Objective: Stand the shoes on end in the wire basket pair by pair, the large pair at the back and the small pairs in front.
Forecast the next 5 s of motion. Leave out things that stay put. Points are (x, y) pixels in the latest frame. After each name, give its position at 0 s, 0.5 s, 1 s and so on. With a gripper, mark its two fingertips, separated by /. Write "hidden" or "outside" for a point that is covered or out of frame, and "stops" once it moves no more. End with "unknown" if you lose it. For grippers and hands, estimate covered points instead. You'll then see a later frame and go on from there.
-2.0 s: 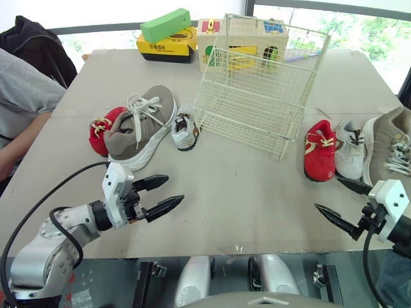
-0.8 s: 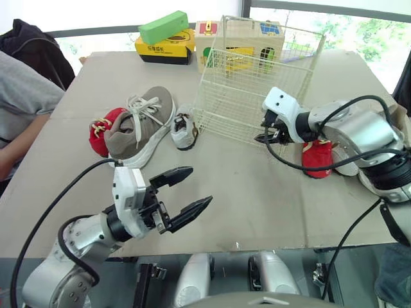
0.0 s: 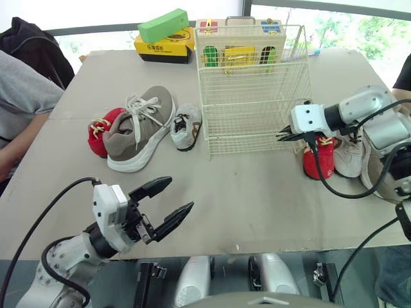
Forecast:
large grey sneaker: (141, 128) (141, 128) (141, 128) (144, 128) (115, 57) (217, 53) (274, 74) (259, 59) (234, 59) (243, 53) (255, 50)
left gripper: (172, 178)/(194, 202) (134, 169)/(161, 181) (124, 138)/(139, 141) (129, 137)/(134, 137) (100, 68)/(104, 68) (182, 60)/(187, 68) (209, 60)/(217, 76) (186, 25)/(199, 39) (235, 69)/(243, 74) (236, 59)/(242, 62) (242, 66)/(248, 69)
right gripper: (278, 133)/(277, 140) (274, 125)/(276, 148) (263, 126)/(254, 169) (265, 128)/(251, 173) (276, 99)/(256, 142) (293, 25)/(271, 80) (289, 38)/(282, 74) (287, 46)/(283, 56) (260, 59)/(255, 65) (265, 41)/(259, 46) (273, 29)/(267, 34)

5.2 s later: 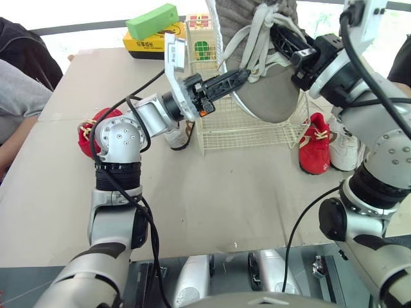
cream wire basket: (249, 85) (249, 85) (249, 85) (249, 85) (249, 85) (249, 85) (250, 85) (248, 85) (243, 83) (241, 81) (245, 81)
large grey sneaker: (260, 48) (244, 34) (222, 18) (218, 24) (246, 33) (261, 35) (262, 35) (247, 36) (215, 38) (210, 40) (216, 40)
left gripper: (244, 69)/(250, 72) (229, 46)/(235, 48) (208, 13)/(213, 15) (205, 27)/(210, 29) (190, 37)/(202, 46) (210, 21)/(226, 43) (244, 18)/(253, 42) (232, 17)/(239, 32) (192, 20)/(203, 26) (197, 50)/(211, 58) (228, 79)/(245, 94)
right gripper: (276, 24)/(270, 30) (291, 35)/(266, 50) (317, 78)/(280, 109) (335, 93)/(295, 122) (329, 92)/(291, 122) (322, 94)/(287, 124) (322, 97)/(287, 126) (323, 97)/(287, 127) (319, 97)/(284, 127) (316, 99)/(283, 128) (316, 107)/(285, 135)

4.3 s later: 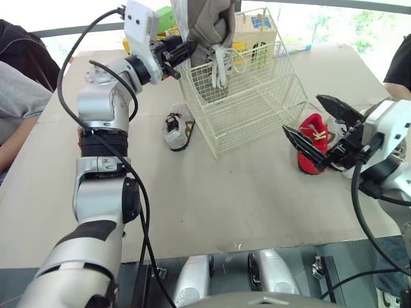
cream wire basket: (239, 81) (244, 81) (248, 80) (250, 80) (252, 79) (253, 79) (250, 79) (247, 79) (245, 79) (241, 79) (245, 78)
large grey sneaker: (208, 40) (214, 40) (220, 40) (222, 40) (224, 41) (226, 42) (224, 43) (221, 43) (218, 44) (214, 44) (218, 42)
large grey sneaker: (383, 149) (383, 149) (383, 149) (383, 149) (383, 149) (383, 149) (381, 148) (380, 147) (382, 121) (389, 56) (320, 10)
left gripper: (185, 38)/(197, 44) (216, 67)/(231, 80) (247, 96)/(265, 116) (253, 107)/(267, 125) (254, 113)/(262, 127) (255, 121)/(258, 133) (257, 133)/(262, 152) (260, 145)/(266, 171) (258, 147)/(267, 175) (251, 133)/(264, 155) (231, 120)/(248, 135)
right gripper: (316, 96)/(283, 126) (316, 104)/(284, 132) (316, 111)/(286, 139) (324, 115)/(293, 142) (334, 118)/(301, 144) (345, 120)/(313, 146) (364, 118)/(339, 146) (383, 116)/(366, 147) (394, 115)/(381, 147) outside outside

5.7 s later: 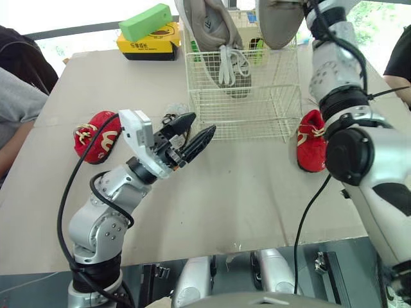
cream wire basket: (243, 78) (243, 78) (241, 78) (241, 78) (234, 80) (230, 85) (229, 89) (230, 90) (235, 91) (240, 91) (244, 92)
large grey sneaker: (215, 42) (215, 42) (213, 42) (213, 42) (204, 44) (197, 48) (195, 50) (196, 51) (200, 51) (205, 50) (210, 51)
large grey sneaker: (281, 16) (277, 16) (274, 16) (275, 16) (277, 13) (271, 14) (261, 21) (249, 30) (250, 38) (251, 46) (255, 49)
small white shoe: (176, 128) (176, 128) (174, 130) (174, 130) (169, 131) (167, 132) (167, 132) (168, 132) (172, 130) (176, 129) (179, 128)
left gripper: (196, 114)/(216, 126) (190, 110)/(213, 122) (205, 105)/(225, 123) (237, 105)/(247, 132) (246, 122)/(247, 128) (244, 125)/(247, 134) (236, 116)/(244, 135) (216, 105)/(231, 129) (197, 103)/(215, 120) (179, 101)/(199, 112) (162, 115)/(183, 121)
right gripper: (289, 0)/(273, 3) (286, 0)/(271, 1) outside outside outside outside (276, 1)/(264, 3) (274, 7)/(260, 14) (293, 26)/(271, 39) (312, 44)/(282, 63) (303, 88)/(277, 116)

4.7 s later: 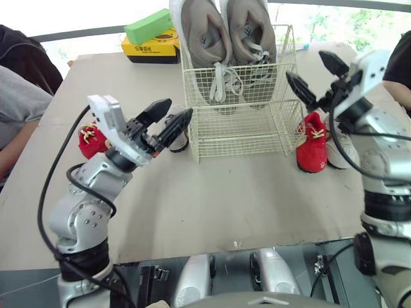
cream wire basket: (241, 92) (245, 92) (248, 92) stops
large grey sneaker: (207, 50) (212, 51) (215, 51) (215, 51) (219, 51) (217, 51) stops
large grey sneaker: (252, 49) (257, 49) (259, 49) (259, 49) (263, 49) (263, 49) (260, 49) (258, 49) (256, 49) (257, 49) (260, 49)
small white shoe: (178, 128) (180, 128) (182, 127) (180, 127) (195, 95) (233, 115) (247, 100) (241, 76) (239, 67) (237, 65) (229, 74)
small white shoe: (340, 141) (343, 142) stops
left gripper: (171, 100)/(193, 109) (155, 126)/(177, 130) (153, 139)/(174, 141) (167, 137)/(180, 139) (164, 112)/(170, 120) (197, 116)/(198, 127) (207, 127)/(210, 134) (209, 106)/(215, 109) (217, 79)/(223, 80) (213, 74)/(220, 76) (207, 80)/(213, 83)
right gripper: (319, 52)/(286, 73) (292, 112)/(271, 144) (277, 147)/(262, 186) (279, 141)/(261, 177) (272, 74)/(253, 121) (264, 92)/(254, 125) (259, 98)/(254, 110) (254, 89)/(249, 92) (261, 88)/(247, 97) (282, 93)/(256, 115) (296, 107)/(270, 135)

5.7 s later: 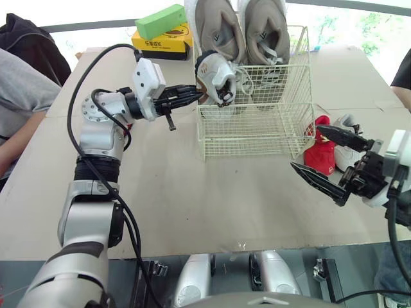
large grey sneaker: (265, 49) (265, 49) (265, 49) (264, 49) (262, 49) (261, 49) (259, 49) stops
small white shoe: (217, 88) (219, 93) (219, 93) (219, 93) (219, 93) (218, 93) (216, 94) stops
small white shoe: (348, 144) (348, 144) (348, 144) (348, 144) (350, 141) (358, 114) (344, 42) (310, 35) (294, 59) (278, 82) (269, 96)
left gripper: (199, 88)/(204, 94) (173, 97)/(186, 113) (242, 139)/(250, 162) (244, 141)/(252, 165) (243, 141)/(253, 164) (240, 143)/(249, 165) (225, 133)/(236, 149) (196, 144)/(207, 161) (193, 142)/(206, 157) (191, 139)/(204, 154) (189, 137)/(204, 151)
right gripper: (316, 127)/(290, 163) (320, 132)/(295, 160) (360, 132)/(345, 140) (353, 137)/(349, 140) (360, 131)/(357, 135) (371, 107)/(368, 111) (365, 38)/(358, 43) (335, 28)/(324, 32) (324, 58)/(309, 64) (312, 88)/(293, 95) (306, 106)/(283, 114)

